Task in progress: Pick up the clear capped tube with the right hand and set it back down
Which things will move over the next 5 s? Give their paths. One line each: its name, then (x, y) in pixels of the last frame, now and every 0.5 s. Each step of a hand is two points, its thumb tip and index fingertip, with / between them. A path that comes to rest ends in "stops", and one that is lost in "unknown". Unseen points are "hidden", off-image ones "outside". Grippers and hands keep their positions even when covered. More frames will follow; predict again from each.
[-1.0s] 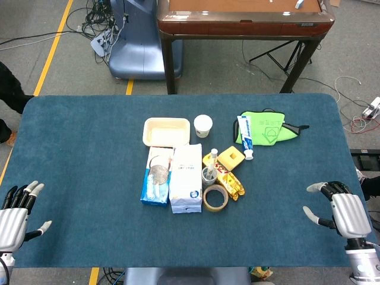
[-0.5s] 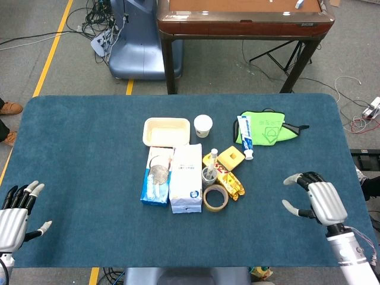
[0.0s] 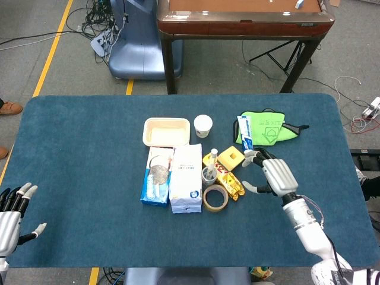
clear capped tube: (211, 164) (211, 164) (211, 164) (206, 169) (204, 170) (204, 169) (206, 167) (218, 162) (252, 153) (250, 160) (260, 157)
left robot hand: (46, 224)/(37, 186) (45, 224)/(36, 187) (43, 224)/(34, 187) (42, 224)/(32, 187) (41, 224)/(31, 188) (40, 224)/(29, 188) (39, 224)/(28, 188) (40, 224)/(29, 188) (46, 223)/(36, 186) stops
right robot hand: (243, 182)/(243, 166) (223, 175)/(223, 159) (211, 172)/(211, 159) (205, 171)/(207, 163) (202, 169)/(204, 163) (202, 168)/(203, 161) (204, 166)/(206, 160) (217, 165)/(218, 155) (251, 157)/(251, 148) (251, 162)/(249, 155) (259, 158)/(260, 151)

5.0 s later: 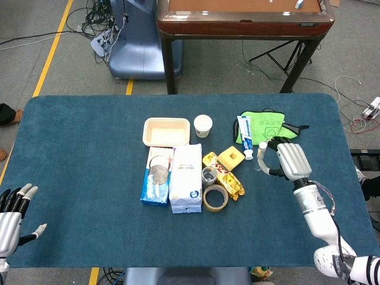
clear capped tube: (260, 157) (249, 163) (255, 160) (248, 162) (259, 160) (234, 158) (220, 156) (218, 156) (209, 165) (206, 170) (205, 170)
right robot hand: (259, 158)/(260, 151) (249, 164)/(248, 157) (254, 163)/(255, 153) (248, 163)/(247, 157) (258, 162)/(259, 153) (234, 159)/(232, 151) (220, 157)/(217, 149) (218, 158)/(216, 150) (209, 169)/(209, 158) (204, 173)/(203, 160) (210, 172)/(206, 149)

